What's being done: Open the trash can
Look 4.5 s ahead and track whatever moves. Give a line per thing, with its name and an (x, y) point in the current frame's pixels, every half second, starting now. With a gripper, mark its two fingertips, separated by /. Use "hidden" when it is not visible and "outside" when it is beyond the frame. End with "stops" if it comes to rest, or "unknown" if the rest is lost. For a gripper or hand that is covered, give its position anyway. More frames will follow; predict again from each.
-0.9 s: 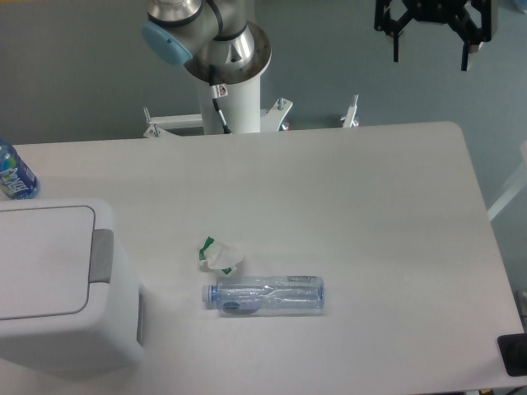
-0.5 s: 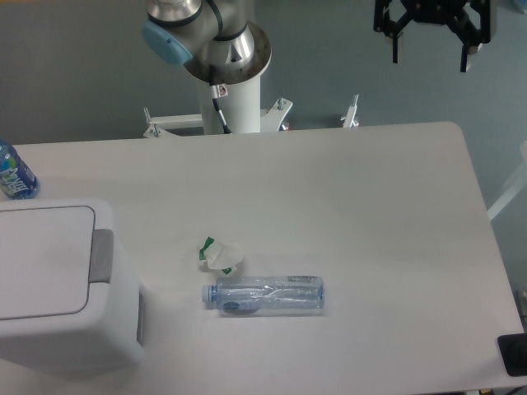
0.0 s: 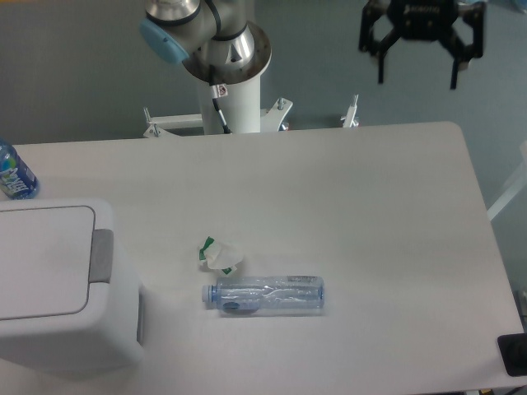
gripper: (461, 76)/(392, 74) (389, 156)/(320, 158) (294, 206)/(227, 206) (221, 250)/(154, 253) (196, 257)/(129, 261) (186, 256)/(120, 259) (180, 258)/(114, 261) (180, 262)/(114, 264) (180, 263)/(115, 266) (196, 259)/(121, 261)

